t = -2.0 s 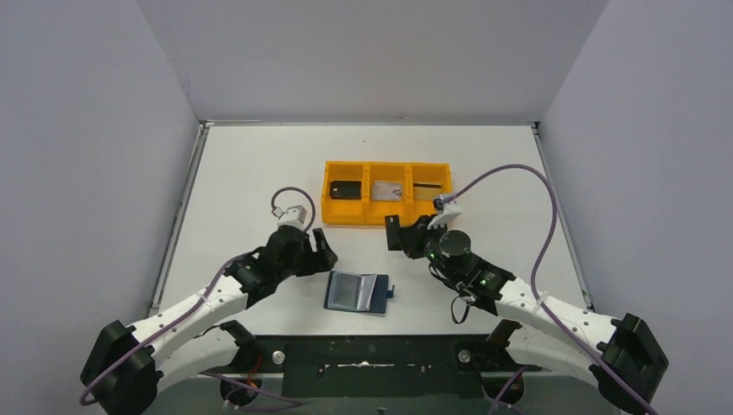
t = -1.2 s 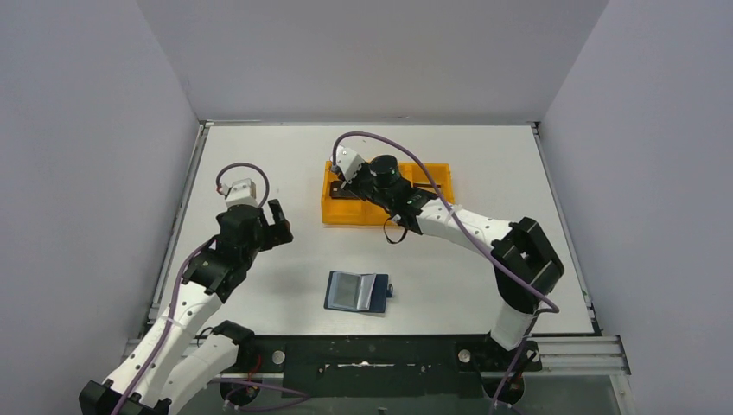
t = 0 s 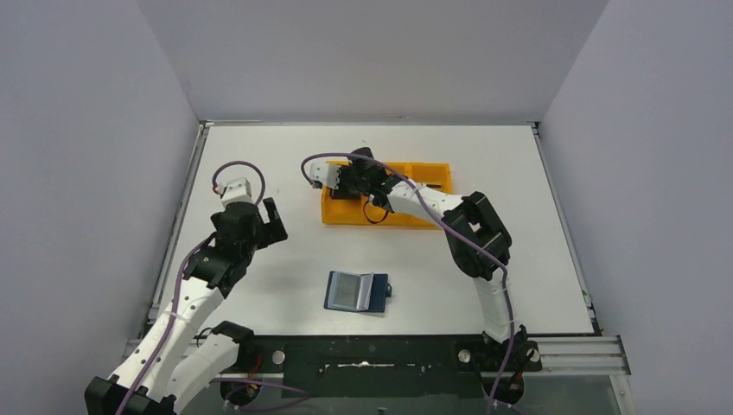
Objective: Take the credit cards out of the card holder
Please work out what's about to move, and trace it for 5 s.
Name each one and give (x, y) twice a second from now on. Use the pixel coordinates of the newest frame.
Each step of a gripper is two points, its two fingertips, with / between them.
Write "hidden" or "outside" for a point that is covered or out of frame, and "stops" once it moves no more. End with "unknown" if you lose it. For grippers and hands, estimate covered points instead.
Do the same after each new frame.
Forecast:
robot's right gripper: (341, 177)/(341, 177) (344, 181)/(344, 181) (343, 181)/(343, 179) (343, 182)/(344, 177) (334, 164)/(339, 158) (345, 168)/(346, 168) (347, 180)/(348, 180) (346, 191)/(349, 190) (359, 186)/(380, 182) (364, 206)/(386, 205) (357, 212)/(377, 212)

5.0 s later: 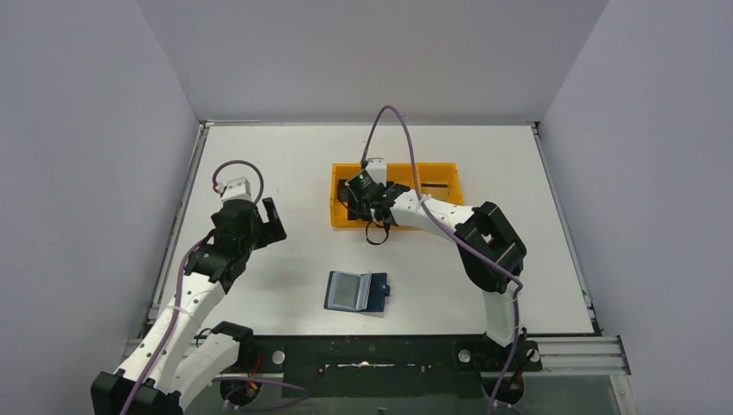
yellow three-compartment tray: (396, 196) (386, 209) stops
black credit card: (353, 190) (343, 204) stops
robot's left gripper: (250, 232)/(280, 224) (251, 231)/(281, 223) (254, 232)/(284, 224) (259, 233)/(289, 227) (259, 234)/(290, 227) (260, 236)/(291, 229) (267, 240)/(297, 235) (308, 249)/(328, 247) (330, 271)/(345, 269) (331, 281)/(344, 277) (335, 286)/(348, 282)
robot's right gripper: (356, 213)/(377, 213) (348, 227)/(368, 226) (348, 234)/(367, 231) (337, 280)/(351, 278) (335, 289)/(347, 287) (344, 284)/(344, 284) (354, 281)/(354, 281) stops

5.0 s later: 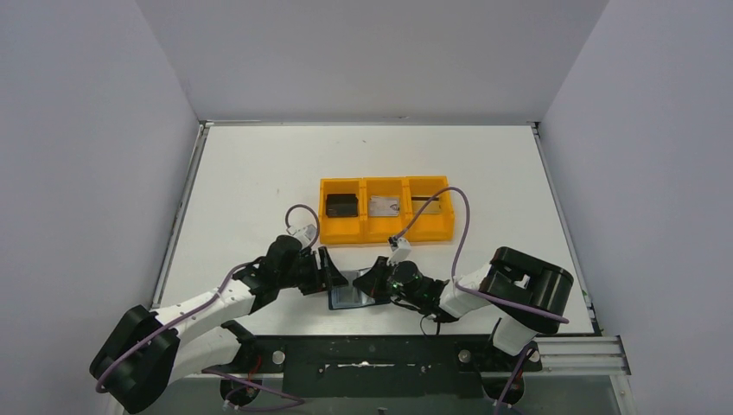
robot's left gripper: (335, 286)/(348, 283) (339, 285)/(350, 282) (349, 286)/(354, 285) (358, 280)/(362, 280) (377, 281)/(384, 281) (347, 262)/(356, 261) (341, 271)/(351, 270) (357, 275)/(367, 275) (358, 281)/(365, 281) stops
robot's right gripper: (356, 282)/(356, 282) (359, 281)/(359, 281) (360, 281)/(360, 281) (365, 268)/(374, 270) (399, 258)/(412, 262) (386, 266)/(392, 267) (373, 280)/(379, 279) stops

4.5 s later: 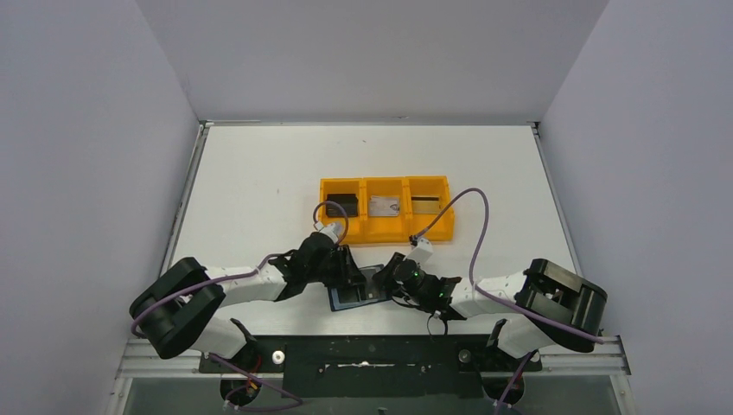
black credit card: (364, 287) (364, 286) (363, 285) (360, 284) (356, 282) (351, 277) (348, 266) (343, 250) (344, 239) (340, 227) (339, 234)
robot's left gripper: (359, 282)/(365, 281) (355, 282)/(362, 279) (360, 281)/(365, 279) (360, 280)/(360, 280) (354, 278)/(354, 278) (350, 274)/(350, 274) (345, 259)/(345, 259) (335, 240)/(335, 240) (340, 236)/(340, 236) (331, 222)/(331, 222) (332, 227)/(332, 227)
robot's right gripper: (377, 278)/(380, 279) (376, 278)/(379, 279) (377, 279)/(379, 280) (375, 277)/(377, 278) (377, 278)/(379, 279) (385, 280)/(389, 282) (380, 250)/(397, 255) (379, 231)/(405, 231) (392, 216)/(407, 217) (359, 228)/(368, 229) (347, 222)/(351, 223)

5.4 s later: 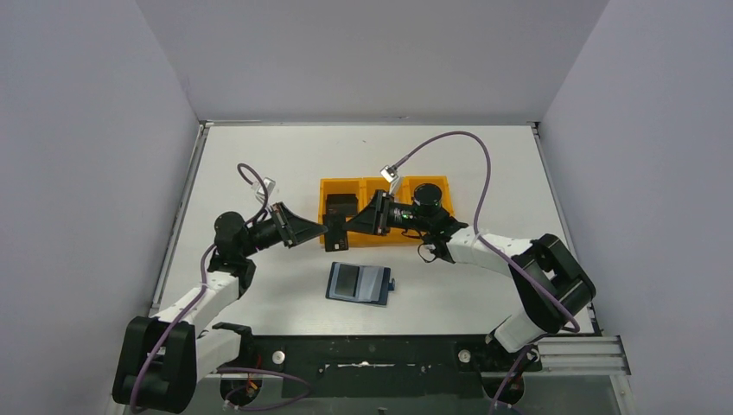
black credit card: (336, 232) (333, 229) (332, 230) (345, 210) (342, 207) (341, 206) (341, 206) hidden hidden hidden (342, 205)
robot's left gripper: (328, 227)/(328, 227) (325, 225)/(325, 225) (323, 228)/(325, 226) (276, 206)/(296, 198) (243, 221)/(273, 215) (230, 222)/(261, 214) (225, 223)/(257, 214) (225, 224)/(257, 214) (225, 225)/(257, 216) stops
robot's right gripper: (344, 228)/(345, 228) (340, 229)/(341, 229) (339, 229)/(339, 229) (352, 203)/(352, 203) (348, 202)/(348, 202) (343, 193)/(343, 193) (343, 191)/(343, 191) (342, 201)/(342, 201) (340, 207)/(341, 203) (341, 204)/(342, 200) (349, 205)/(357, 202)

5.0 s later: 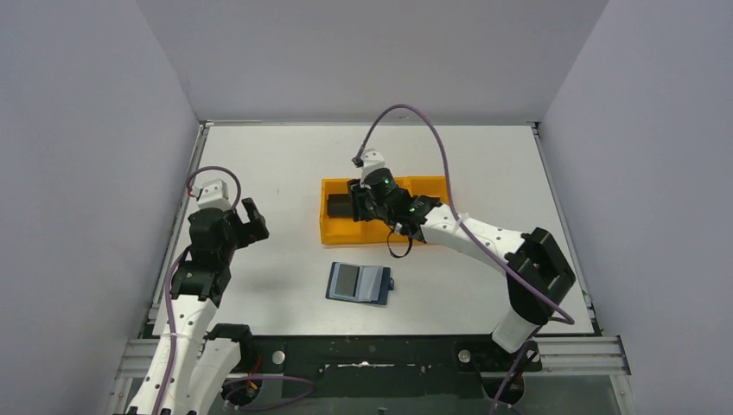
robot's left gripper: (230, 226)/(262, 218) (236, 227)/(267, 218) (300, 247)/(315, 241) (325, 257)/(336, 255) (325, 261)/(336, 258) (327, 263)/(337, 260) (332, 266)/(340, 264) (331, 262)/(339, 260) (336, 269)/(343, 267) (333, 273)/(340, 271) (336, 280)/(340, 279)
robot's right gripper: (350, 207)/(359, 204) (377, 231)/(407, 238) (356, 256)/(377, 263) (348, 260)/(359, 264) (347, 269)/(357, 271) (359, 269)/(367, 272) (359, 266)/(367, 268) (346, 275)/(352, 277) (350, 282)/(362, 284) (346, 278)/(354, 280) (350, 278)/(357, 280)

